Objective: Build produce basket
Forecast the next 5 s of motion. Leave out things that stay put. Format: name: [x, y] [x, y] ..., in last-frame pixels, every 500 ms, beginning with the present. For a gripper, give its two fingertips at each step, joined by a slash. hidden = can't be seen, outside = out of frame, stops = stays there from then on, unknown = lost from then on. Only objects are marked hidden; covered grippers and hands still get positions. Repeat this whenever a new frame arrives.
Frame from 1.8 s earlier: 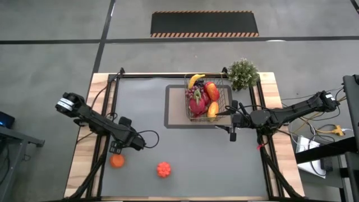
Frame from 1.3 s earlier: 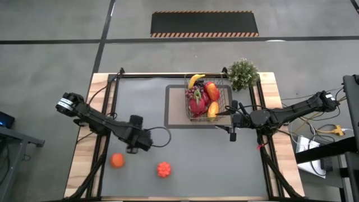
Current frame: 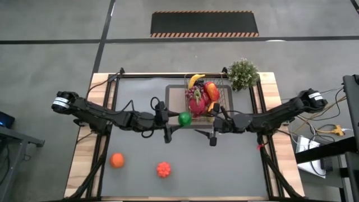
green lime: [185, 119] [185, 119] [185, 118] [187, 117] [195, 110] [205, 102] [210, 104] [211, 105] [213, 108] [215, 112] [215, 112]
robot's left gripper: [180, 114]/[183, 124] [181, 114]/[184, 123] [181, 114]/[184, 123] [181, 112]/[183, 125] [179, 111]/[182, 124] [179, 111]/[182, 124] [179, 111]/[182, 124] [179, 111]/[182, 124] [179, 111]/[182, 124] [178, 126]/[179, 139] [172, 148]/[169, 162]
robot's right gripper: [195, 129]/[196, 115] [188, 125]/[190, 112] [188, 123]/[189, 114] [188, 123]/[190, 114] [196, 115]/[198, 106] [212, 105]/[214, 97] [214, 109]/[216, 102] [214, 111]/[215, 103] [213, 109]/[215, 99] [213, 109]/[216, 98] [206, 125]/[206, 113]

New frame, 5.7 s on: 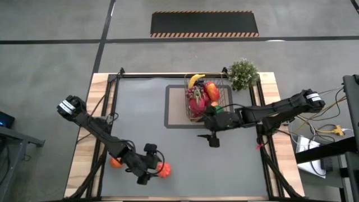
red-orange ribbed tomato: [163, 169] [163, 169] [163, 169] [163, 169] [163, 169] [164, 168] [174, 150] [194, 121] [210, 99] [212, 96] [210, 99]
robot's left gripper: [162, 163]/[159, 176] [152, 169]/[149, 182] [154, 174]/[151, 185] [157, 170]/[155, 179] [157, 169]/[155, 179] [157, 169]/[155, 179] [159, 158]/[157, 168] [159, 146]/[158, 156] [158, 140]/[158, 151] stops
robot's right gripper: [197, 136]/[196, 123] [186, 156]/[184, 144] [172, 171]/[169, 158] [167, 176]/[164, 161] [166, 175]/[164, 161] [167, 173]/[165, 162] [176, 162]/[173, 150] [193, 122]/[197, 112] [212, 100]/[219, 94] [208, 100]/[215, 94] [206, 102]/[214, 95]

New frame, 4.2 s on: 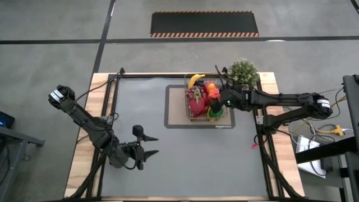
round orange: hidden [117, 160] [117, 160] [117, 160] [117, 160] [117, 160] [117, 160] [113, 167] [118, 169] [115, 167] [116, 166]
robot's left gripper: [158, 140]/[158, 150] [158, 138]/[159, 148] [158, 138]/[158, 148] [158, 138]/[158, 148] [158, 137]/[158, 147] [158, 138]/[159, 148] [156, 142]/[158, 152] [120, 158]/[126, 165] [125, 166]/[129, 174] [115, 161]/[122, 170] [114, 160]/[121, 169]
robot's right gripper: [212, 98]/[220, 92] [207, 101]/[214, 95] [206, 102]/[215, 95] [207, 100]/[216, 93] [211, 98]/[212, 96] [211, 97]/[211, 97] [208, 102]/[208, 102] [208, 106]/[209, 106] stops

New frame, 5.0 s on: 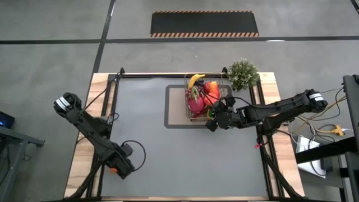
round orange: [116, 166] [124, 163] [135, 158] [158, 145] [177, 133] [178, 128] [179, 124] [185, 110] [196, 89] [203, 80] [203, 79]
robot's left gripper: [114, 160]/[121, 169] [115, 160]/[120, 170] [134, 155]/[137, 164] [166, 142]/[166, 153] [175, 125]/[177, 135] [176, 118]/[178, 128] [175, 117]/[178, 127] [175, 115]/[178, 129] [171, 112]/[173, 126] stops
robot's right gripper: [208, 108]/[208, 107] [208, 108]/[208, 107] [208, 108]/[208, 108] [203, 116]/[203, 115] [188, 130]/[188, 120] [183, 134]/[183, 120] [181, 128]/[182, 118] [182, 125]/[184, 115] [193, 99]/[197, 91] [204, 84]/[209, 78] [201, 86]/[207, 80]

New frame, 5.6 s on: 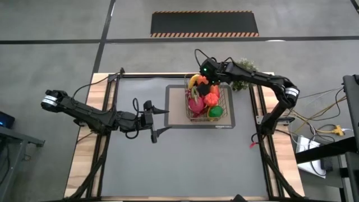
robot's left gripper: [169, 112]/[172, 126] [169, 112]/[172, 126] [169, 112]/[172, 126] [158, 109]/[161, 123] [147, 114]/[147, 124] [142, 113]/[142, 121] stops
robot's right gripper: [202, 86]/[209, 78] [203, 81]/[208, 75] [205, 79]/[205, 79] [202, 83]/[203, 82] [199, 115]/[200, 115] [206, 111]/[206, 110] [217, 111]/[217, 110] [226, 111]/[226, 111] [234, 113]/[234, 113] [230, 116]/[230, 115] [229, 116]/[229, 115]

